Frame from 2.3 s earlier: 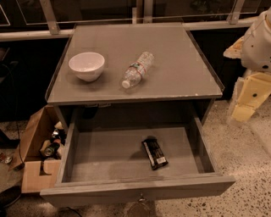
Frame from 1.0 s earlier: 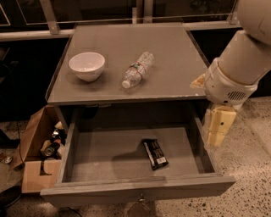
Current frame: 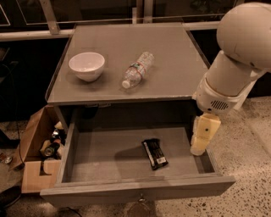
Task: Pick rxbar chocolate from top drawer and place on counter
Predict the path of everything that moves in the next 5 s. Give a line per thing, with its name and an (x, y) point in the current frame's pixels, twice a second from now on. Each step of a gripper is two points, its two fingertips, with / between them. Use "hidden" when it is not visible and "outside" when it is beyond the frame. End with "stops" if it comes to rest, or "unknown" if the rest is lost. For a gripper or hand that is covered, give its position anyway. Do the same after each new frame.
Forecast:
robot gripper with yellow fingers: (196, 153)/(194, 144) (190, 154)/(191, 146) (183, 153)/(186, 146) (177, 154)/(181, 146) (170, 154)/(175, 147) (164, 155)/(171, 148) (160, 156)/(169, 148) (158, 154)/(169, 147) (156, 152)/(170, 145) (152, 149)/(170, 143) (149, 148)/(171, 143)

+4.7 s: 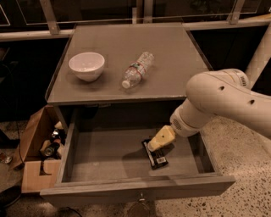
robot gripper with yellow fingers: (150, 148)/(171, 142) (149, 148)/(171, 143) (139, 154)/(168, 147) (136, 156)/(168, 149) (128, 160)/(169, 152) (129, 159)/(171, 151) (130, 157)/(174, 150) (133, 155)/(175, 149) (133, 158)/(175, 150) (134, 160)/(173, 152) (144, 159)/(169, 153)

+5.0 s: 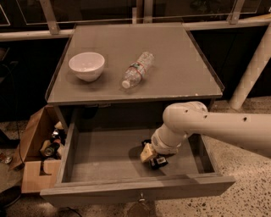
black rxbar chocolate bar: (155, 154) (157, 153) (159, 152) (158, 152) (154, 151) (143, 153) (143, 150) (151, 144) (163, 139) (170, 136) (174, 129)
robot gripper with yellow fingers: (144, 159)/(169, 153) (149, 159)/(166, 153) (154, 158)/(163, 154) (155, 158)/(163, 154) (153, 157)/(160, 153) (150, 155)/(155, 154) (149, 150)/(154, 150) (157, 145)/(162, 145) (171, 139)/(175, 140) (179, 136)/(183, 137) (183, 129)/(187, 130)

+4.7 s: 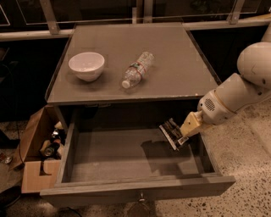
black rxbar chocolate bar: (174, 134) (174, 126) (178, 113) (183, 111) (182, 101) (181, 81) (183, 68) (184, 69) (182, 74) (179, 74) (178, 74)
robot gripper with yellow fingers: (183, 134)/(187, 135) (183, 126)/(187, 127) (187, 114)/(191, 115) (193, 111)/(197, 112) (191, 100)/(195, 102) (189, 80)/(193, 82) (191, 68)/(195, 70) (191, 68)/(195, 69) (189, 72)/(193, 73) (187, 71)/(190, 72) (183, 70)/(191, 73)

